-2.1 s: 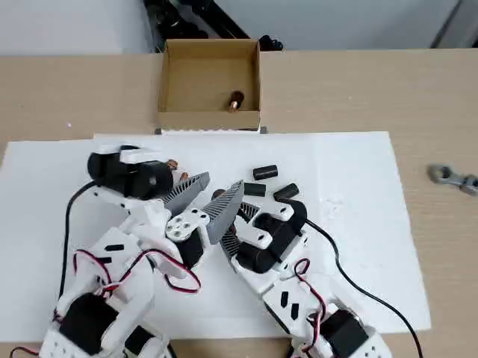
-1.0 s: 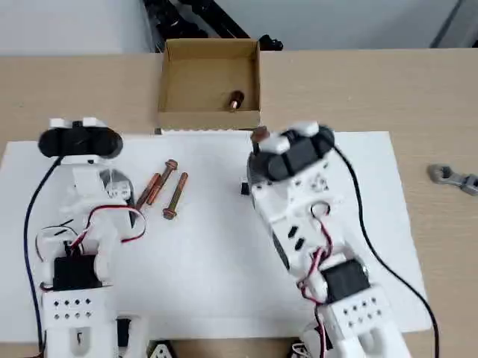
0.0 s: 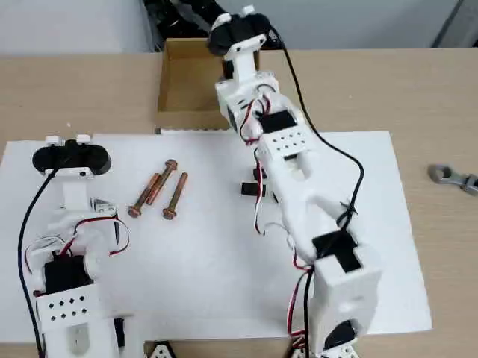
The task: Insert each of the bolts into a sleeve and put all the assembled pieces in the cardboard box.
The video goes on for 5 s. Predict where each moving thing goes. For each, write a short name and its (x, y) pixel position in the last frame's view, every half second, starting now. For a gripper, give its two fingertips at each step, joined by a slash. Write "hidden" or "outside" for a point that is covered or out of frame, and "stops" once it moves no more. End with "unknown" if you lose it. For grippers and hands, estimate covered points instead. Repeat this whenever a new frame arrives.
copper bolt: (231, 78) (227, 93) (214, 98) (222, 101) stops
black sleeve: (230, 73) (225, 92) (216, 97) (222, 101) stops
copper bolt: (162, 182) (162, 182) (162, 182) (162, 182) (162, 182) (161, 182) (160, 182) (159, 179) (157, 178) (145, 172) (122, 178)
left gripper: (89, 201)/(97, 201) (90, 203)/(99, 203) (91, 204)/(99, 204) (92, 204)/(114, 204) (127, 181)/(150, 181) (142, 175)/(163, 179) (155, 170)/(172, 177) (155, 172)/(168, 177) (154, 173)/(164, 177) (143, 166)/(152, 170) (118, 168)/(128, 170)
right gripper: (225, 84)/(238, 80) (224, 97)/(237, 90) (220, 103)/(242, 94) (250, 101)/(272, 94) (311, 133)/(334, 131) (320, 163)/(341, 160) (326, 186)/(347, 183) (326, 186)/(347, 183) (326, 186)/(347, 183) (326, 186)/(347, 183) (308, 183)/(328, 176)

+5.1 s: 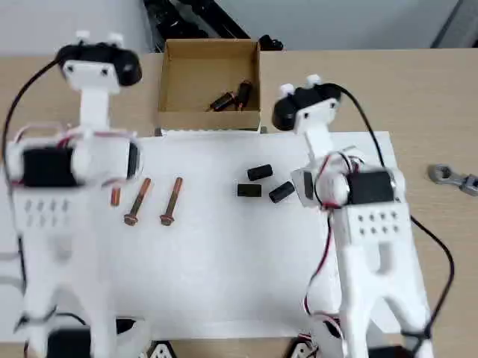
copper bolt: (117, 180) (109, 187) (101, 194) (93, 201) (93, 201) (93, 201) (96, 206) stops
left gripper: (112, 169)/(123, 171) (104, 177)/(116, 178) (95, 184)/(109, 184) (87, 191)/(102, 191) (87, 191)/(102, 191) (87, 191)/(102, 191) (89, 195)/(105, 195) stops
right gripper: (304, 183)/(323, 175) (285, 186)/(302, 174) (266, 190)/(281, 173) (247, 193)/(260, 172) (246, 196)/(256, 176) (246, 196)/(256, 176) (247, 198)/(255, 177) (250, 201)/(255, 180) (249, 199)/(254, 180) (248, 198)/(253, 182) (248, 196)/(252, 184)

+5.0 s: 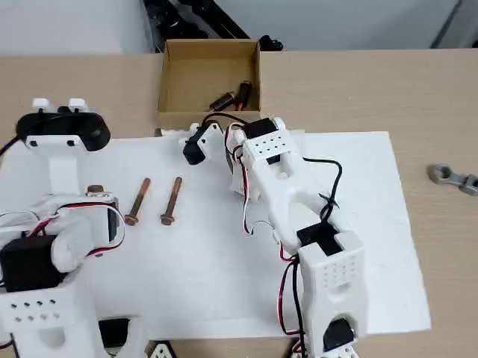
copper bolt: (96, 206) (96, 206) (96, 206) (94, 196) (91, 179) (97, 170) (114, 172) (128, 176) (159, 168) (173, 166) (183, 170)
black sleeve: hidden hidden (283, 196) (271, 186) (250, 170) (227, 170) (199, 192) (182, 208) (196, 206) (196, 205) (199, 202)
left gripper: (89, 195)/(105, 195) (89, 195)/(105, 195) (89, 195)/(105, 195) (86, 184)/(103, 184) (81, 167)/(99, 166) (85, 156)/(103, 154) (102, 153)/(118, 151) (110, 152)/(129, 150) (142, 144)/(160, 142) (154, 144)/(173, 142) (165, 149)/(185, 147)
right gripper: (248, 196)/(252, 184) (252, 186)/(260, 176) (267, 193)/(279, 184) (262, 192)/(277, 182) (240, 176)/(256, 166) (216, 175)/(233, 164) (191, 198)/(205, 186) (171, 210)/(187, 196) (184, 209)/(199, 194) (184, 207)/(200, 192) (189, 205)/(203, 189)

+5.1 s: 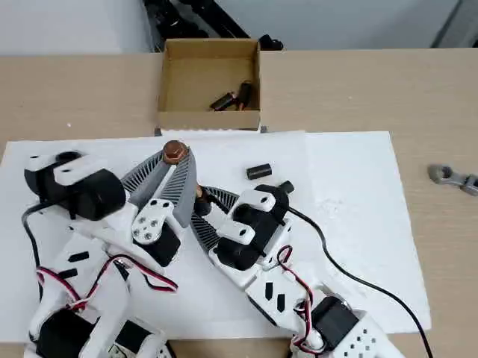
copper bolt: (185, 171) (187, 174) (188, 177) (204, 204) (229, 162) hidden hidden hidden hidden (174, 96) (173, 96)
black sleeve: (200, 201) (201, 201) (201, 203) (203, 204) (229, 163) hidden hidden hidden hidden (176, 108) (174, 109)
left gripper: (167, 150)/(187, 148) (170, 152)/(190, 150) (169, 157)/(210, 159) (148, 150)/(187, 151) (109, 159)/(145, 159) (83, 177)/(115, 177) (80, 196)/(108, 197) (78, 215)/(100, 218) (78, 224)/(99, 228) (80, 226)/(102, 229) (88, 216)/(110, 219)
right gripper: (190, 204)/(204, 188) (190, 204)/(205, 188) (191, 205)/(206, 188) (191, 205)/(209, 188) (219, 167)/(236, 155) (234, 134)/(250, 125) (228, 120)/(245, 112) (223, 106)/(241, 98) (231, 102)/(250, 95) (248, 103)/(268, 97) (268, 123)/(288, 116)

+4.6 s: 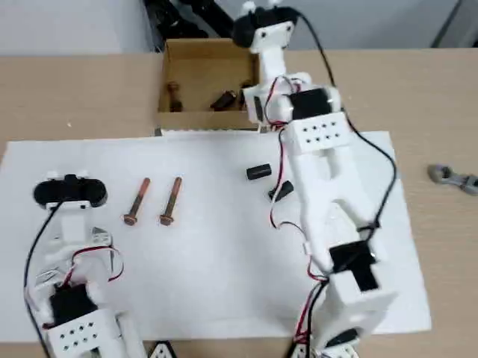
copper bolt: (137, 202) (137, 202) (137, 202) (137, 202) (138, 202) (139, 203) (131, 198) (123, 198) (125, 211) (132, 233) (134, 237)
left gripper: (80, 227)/(102, 230) (90, 213)/(112, 216) (103, 205)/(124, 209) (117, 203)/(136, 209) (124, 205)/(142, 210) (130, 206)/(144, 210) (124, 201)/(136, 205) (116, 200)/(124, 206) (116, 211)/(120, 220) (123, 231)/(126, 240) (125, 236)/(128, 245)
right gripper: (252, 104)/(271, 98) (273, 128)/(292, 121) (297, 144)/(317, 139) (308, 184)/(328, 178) (308, 212)/(328, 206) (309, 221)/(329, 213) stops

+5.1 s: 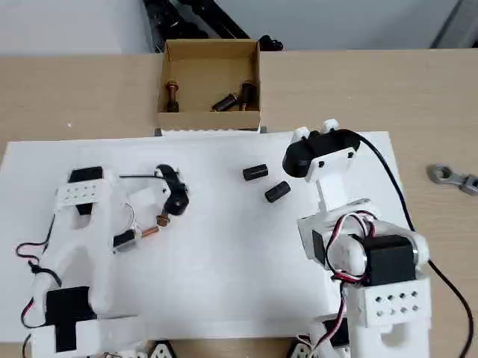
left gripper: (125, 236)/(128, 245) (122, 228)/(125, 237) (123, 231)/(126, 240) (120, 230)/(131, 239) (113, 220)/(138, 228) (106, 211)/(146, 218) (114, 220)/(152, 212) (122, 236)/(156, 212) (122, 245)/(155, 222) (129, 230)/(160, 224) (134, 218)/(166, 222)

